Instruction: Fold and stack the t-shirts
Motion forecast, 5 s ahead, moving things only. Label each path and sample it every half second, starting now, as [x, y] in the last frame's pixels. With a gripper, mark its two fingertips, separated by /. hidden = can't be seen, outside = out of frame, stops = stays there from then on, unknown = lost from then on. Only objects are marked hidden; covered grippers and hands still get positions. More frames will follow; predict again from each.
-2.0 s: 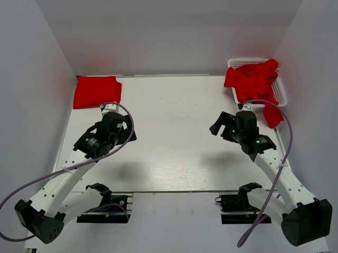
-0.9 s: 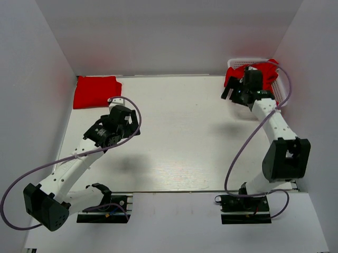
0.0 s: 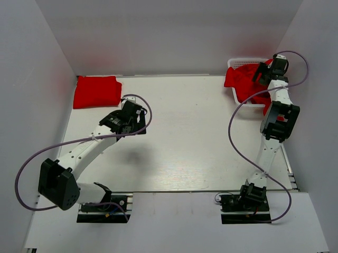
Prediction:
red t-shirt: [252, 80] [252, 80] [256, 74] [265, 56] [274, 39] [226, 60] [174, 130] stops
robot's left gripper: [123, 130]/[141, 129] [124, 129]/[142, 128] [124, 128]/[142, 128] [123, 126]/[141, 125] [122, 125]/[140, 123] [117, 132]/[136, 128] [113, 138]/[132, 133] [115, 140]/[134, 135] [120, 138]/[139, 134] [130, 135]/[147, 132] [136, 132]/[151, 129]
robot's right gripper: [255, 79]/[268, 83] [260, 79]/[260, 79] [267, 69]/[267, 69] [290, 34]/[290, 34] outside [235, 22]/[235, 22] [184, 120]/[192, 117] [201, 108]/[216, 108] [213, 123]/[229, 125] [198, 131]/[213, 131] [192, 138]/[207, 135]

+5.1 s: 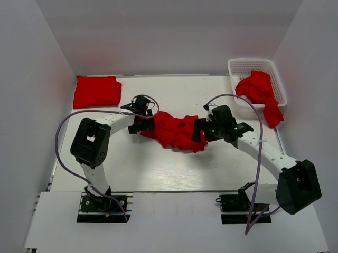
red t-shirt: [175, 132] [175, 132] [174, 132] [174, 122] [175, 117] [172, 100] [177, 70] [175, 111] stops
robot's left gripper: [137, 132]/[151, 129] [147, 129]/[147, 129] [139, 128]/[139, 128] [115, 97]/[115, 97] [100, 83]/[100, 83] [124, 32]/[124, 32] [108, 62]/[108, 62] [112, 154]/[128, 147] [113, 152]/[130, 145] [117, 149]/[127, 144] [120, 149]/[128, 145]
robot's right gripper: [192, 138]/[206, 136] [194, 140]/[199, 139] [203, 130]/[203, 130] [240, 106]/[240, 106] [259, 91]/[259, 91] [232, 48]/[232, 48] [250, 64]/[250, 64] [213, 151]/[229, 152] [210, 142]/[226, 145] [214, 145]/[231, 149] [218, 144]/[234, 150]

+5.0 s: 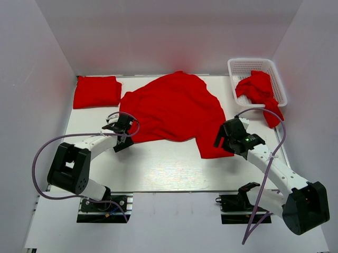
red t-shirt: [175, 111] [175, 111] [175, 112] [177, 114] [177, 115] [178, 114] [179, 109] [194, 96] [179, 102] [180, 59] [176, 93]
robot's left gripper: [120, 149]/[128, 145] [123, 145]/[126, 143] [125, 142]/[125, 142] [128, 147]/[128, 147] [126, 146]/[126, 146] [127, 143]/[127, 143] [125, 114]/[125, 114] [90, 59]/[90, 59] [107, 50]/[107, 50] [95, 21]/[95, 21] [120, 122]/[120, 122]
robot's right gripper: [218, 144]/[234, 149] [218, 148]/[234, 153] [220, 151]/[236, 157] [220, 152]/[236, 159] [221, 148]/[235, 154] [226, 144]/[226, 144] [254, 97]/[254, 97] [313, 55]/[313, 55] [268, 46]/[268, 46] [277, 13]/[277, 13] [227, 123]/[227, 123]

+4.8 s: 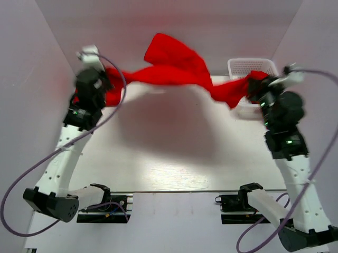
red t-shirt: [180, 70] [169, 135] [167, 136] [180, 84] [189, 75] [193, 118] [192, 138] [187, 144] [185, 148] [184, 147] [180, 141]
robot's left gripper: [104, 72]/[104, 72] [125, 164]/[125, 164] [128, 163]/[128, 163] [109, 46]/[109, 46] [43, 38]/[43, 38] [60, 56]/[60, 56] [120, 103]/[123, 102] [116, 108]/[131, 102] [125, 108]/[141, 104] [138, 121]/[153, 119] [129, 120]/[144, 117]
robot's right gripper: [250, 77]/[250, 77] [224, 154]/[224, 154] [226, 159]/[226, 159] [285, 37]/[285, 37] outside outside [246, 79]/[246, 79] [212, 80]/[228, 81] [215, 97]/[231, 101] [219, 130]/[234, 136] [212, 123]/[226, 126]

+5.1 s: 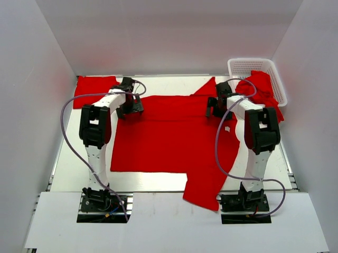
red t-shirt: [180, 139] [177, 124] stops
robot's left gripper: [125, 119]/[139, 115] [124, 107]/[138, 104] [125, 103]/[140, 101] [107, 150]/[123, 142] [107, 158]/[121, 148] [110, 155]/[121, 147] [118, 147]/[118, 147] [119, 149]/[119, 149] [119, 151]/[119, 151] [118, 153]/[118, 153] [118, 159]/[118, 159]
robot's right gripper: [209, 118]/[223, 120] [203, 100]/[217, 101] [208, 93]/[223, 94] [207, 140]/[222, 142] [209, 158]/[225, 160] [209, 158]/[225, 160] [212, 160]/[228, 163] [210, 173]/[227, 175] [210, 177]/[224, 180] [216, 178]/[216, 178] [217, 177]/[217, 177]

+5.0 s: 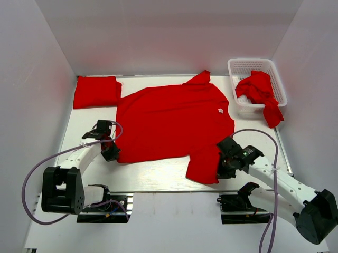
red t-shirt: [177, 126] [177, 126] [175, 121] [175, 116] [175, 113] stops
robot's left gripper: [118, 158]/[118, 158] [118, 157]/[118, 157] [121, 145]/[121, 145] [118, 140]/[118, 140] [115, 133]/[115, 133] [115, 130]/[115, 130] [116, 130]/[116, 130] [110, 136]/[120, 124] [107, 124]/[119, 113] [123, 130]/[137, 123] [124, 136]/[139, 131]
robot's right gripper: [217, 177]/[217, 177] [218, 166]/[218, 166] [217, 136]/[217, 136] [218, 120]/[218, 120] [217, 111]/[217, 111] [215, 104]/[215, 104] [213, 103]/[213, 103] [207, 102]/[212, 103] [202, 99]/[217, 102] [204, 120]/[218, 124] [205, 126]/[219, 132]

